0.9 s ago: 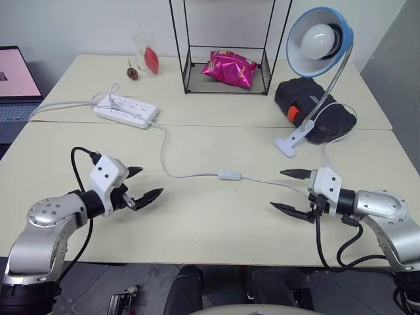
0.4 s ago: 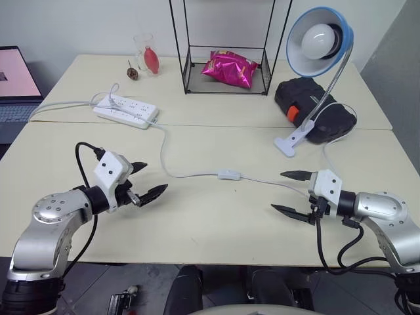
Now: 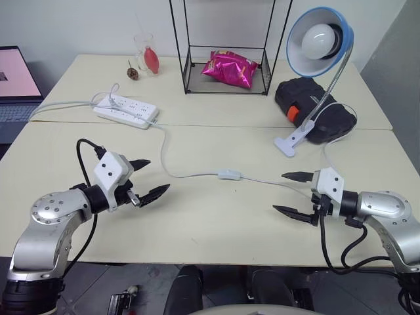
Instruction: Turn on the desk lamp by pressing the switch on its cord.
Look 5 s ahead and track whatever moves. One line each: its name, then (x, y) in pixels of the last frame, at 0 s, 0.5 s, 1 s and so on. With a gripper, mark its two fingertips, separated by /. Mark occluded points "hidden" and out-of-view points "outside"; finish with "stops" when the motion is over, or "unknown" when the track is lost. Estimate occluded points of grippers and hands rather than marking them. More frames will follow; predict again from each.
white inline cord switch: (229, 175) (229, 175) (229, 175) (229, 175) (229, 175) (231, 173) (232, 168) (233, 162) (236, 157) (234, 157) (232, 156)
left gripper: (151, 161)/(171, 184) (158, 157)/(177, 179) (198, 153)/(209, 173) (216, 162)/(222, 181) (224, 165)/(230, 184) (228, 167)/(232, 182) (229, 162)/(233, 176) (230, 158)/(233, 169) (232, 153)/(236, 165) (230, 153)/(234, 165) (228, 152)/(233, 164)
right gripper: (282, 175)/(272, 206) (282, 171)/(272, 202) (278, 170)/(266, 199) (276, 178)/(261, 206) (276, 182)/(261, 210) (276, 183)/(261, 212) (277, 183)/(261, 210) (277, 183)/(261, 208) (265, 177)/(248, 184) (244, 163)/(235, 157) (237, 158)/(230, 148)

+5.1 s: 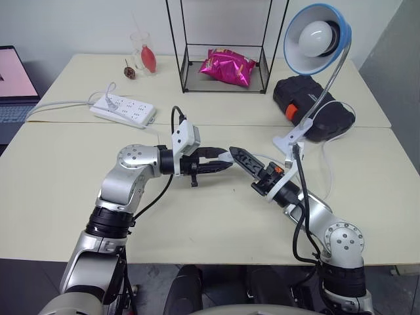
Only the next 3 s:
white inline cord switch: (232, 156) (236, 154) (235, 152) (235, 153) (231, 158) (229, 166) (228, 165)
left gripper: (228, 152)/(233, 164) (231, 150)/(234, 163) (230, 149)/(233, 163) (230, 149)/(234, 163) (227, 154)/(231, 165) (226, 161)/(230, 174) (223, 154)/(230, 179)
right gripper: (237, 158)/(230, 148) (234, 157)/(230, 152) (233, 157)/(229, 152) (238, 161)/(231, 158) (253, 180)/(237, 191) (264, 178)/(249, 205) (272, 176)/(257, 201)

